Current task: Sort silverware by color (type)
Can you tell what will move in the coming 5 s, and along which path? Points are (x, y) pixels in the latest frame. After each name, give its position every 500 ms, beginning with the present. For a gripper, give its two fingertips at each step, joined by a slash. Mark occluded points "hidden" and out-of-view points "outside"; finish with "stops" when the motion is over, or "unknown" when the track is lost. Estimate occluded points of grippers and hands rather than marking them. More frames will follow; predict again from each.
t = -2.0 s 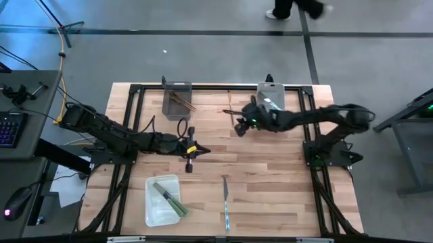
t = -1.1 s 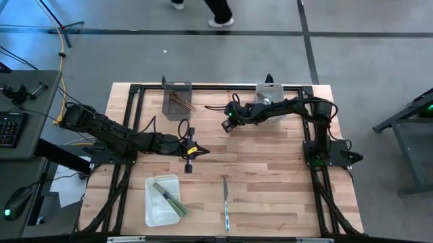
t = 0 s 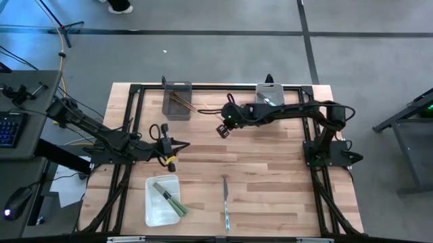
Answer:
gold knife: (219, 117) (196, 104) (186, 104) stops
robot's right gripper: (225, 122)/(225, 122) (209, 114)/(209, 114) (199, 112)/(199, 112) (198, 113)/(198, 112) (193, 111)/(196, 108) (199, 114)/(199, 113) (199, 109)/(199, 109) (200, 109)/(200, 109) (195, 112)/(195, 112) (194, 113)/(194, 113) (217, 147)/(217, 147)

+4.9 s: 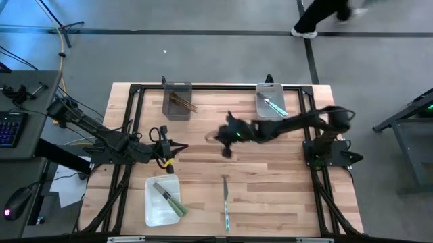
knife with light blue handle: (226, 203) (226, 203) (226, 203) (225, 194) (231, 180) (231, 180) (232, 180) (234, 179) (237, 178) (241, 177) (243, 175)
robot's right gripper: (212, 137)/(212, 137) (229, 182)/(229, 182) (225, 190)/(225, 190) (225, 180)/(225, 180) (236, 159)/(236, 159) (231, 187)/(231, 185) (230, 190)/(230, 189) (239, 183)/(239, 182) (229, 192)/(229, 191) (240, 188)/(240, 187) (254, 185)/(256, 180)

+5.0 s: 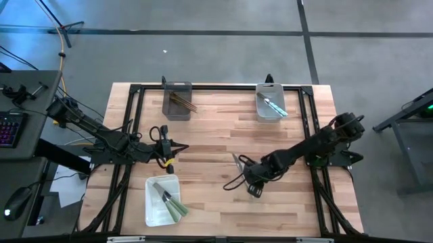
knife with light blue handle: (243, 175) (243, 175) (243, 176) (243, 176) (240, 169) (254, 135) (266, 108) (271, 103) stops
robot's left gripper: (189, 146)/(189, 146) (189, 146)/(189, 146) (189, 146)/(189, 146) (189, 146)/(189, 146) (189, 146)/(189, 146) (189, 146)/(189, 146) (188, 146)/(188, 146) (188, 146)/(188, 146) (189, 146)/(189, 146) (190, 145)/(190, 145) (184, 138)/(184, 138)
robot's right gripper: (254, 185)/(256, 180) (251, 191)/(254, 185) (252, 187)/(256, 182) (254, 183)/(255, 180) (252, 174)/(253, 173) (264, 145)/(264, 144) (277, 118)/(278, 117) (285, 109)/(285, 109) (280, 107)/(281, 106) (261, 101)/(263, 99) (255, 115)/(255, 114)

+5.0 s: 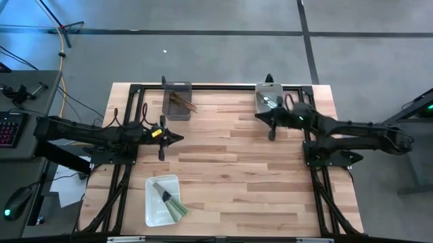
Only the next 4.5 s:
robot's left gripper: (184, 138)/(184, 138) (179, 131)/(179, 131) (172, 124)/(172, 124) stops
robot's right gripper: (255, 115)/(255, 114) (268, 124)/(268, 124) (275, 124)/(275, 124) (273, 123)/(273, 123) (275, 119)/(275, 119) (276, 114)/(276, 114) stops

